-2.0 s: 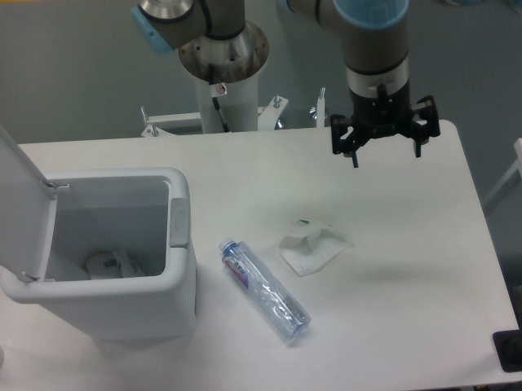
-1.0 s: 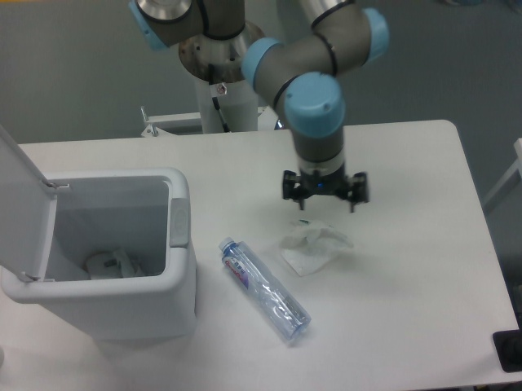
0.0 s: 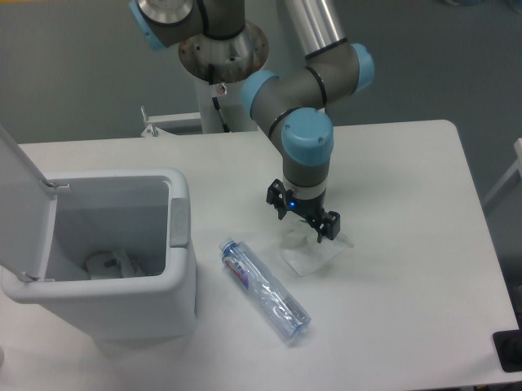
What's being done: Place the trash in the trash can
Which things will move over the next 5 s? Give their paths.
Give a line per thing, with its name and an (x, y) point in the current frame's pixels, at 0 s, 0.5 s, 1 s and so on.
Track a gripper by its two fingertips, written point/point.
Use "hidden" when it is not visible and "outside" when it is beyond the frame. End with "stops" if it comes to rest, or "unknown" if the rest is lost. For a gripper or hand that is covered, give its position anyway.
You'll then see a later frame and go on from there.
crumpled white plastic wrapper: (314, 248) (314, 248) (330, 236) (327, 225) (252, 202) (127, 223) (128, 262) (128, 266) stops
gripper: (321, 238)/(286, 217) (300, 233)/(300, 232) (308, 227)/(308, 227) (317, 214)/(317, 214) (226, 183)/(226, 183) (87, 207)/(87, 207) (110, 205)/(39, 187) (278, 197)/(215, 205) (358, 253)/(316, 274) (352, 284)/(313, 305) (323, 307)/(282, 326)

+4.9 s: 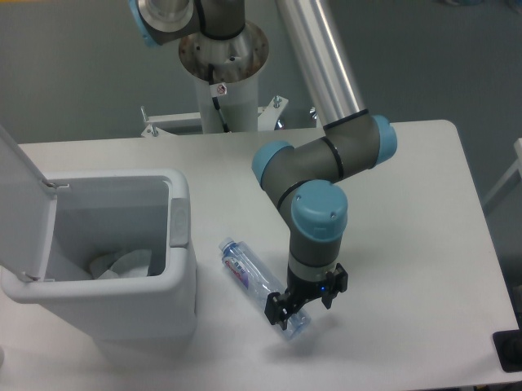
clear plastic water bottle: (266, 291) (266, 291) (267, 286) (271, 283) (280, 281) (309, 267) (315, 254) (237, 245) (159, 235) (91, 234) (137, 253)
gripper: (325, 306)/(285, 325) (318, 311)/(278, 330) (311, 315)/(276, 332) (304, 318)/(281, 329) (318, 316)/(293, 328) (379, 307)/(350, 322) (389, 280)/(352, 293) (312, 245)/(266, 253) (185, 230)/(133, 231) (110, 264)/(59, 261) (113, 294)/(57, 287)

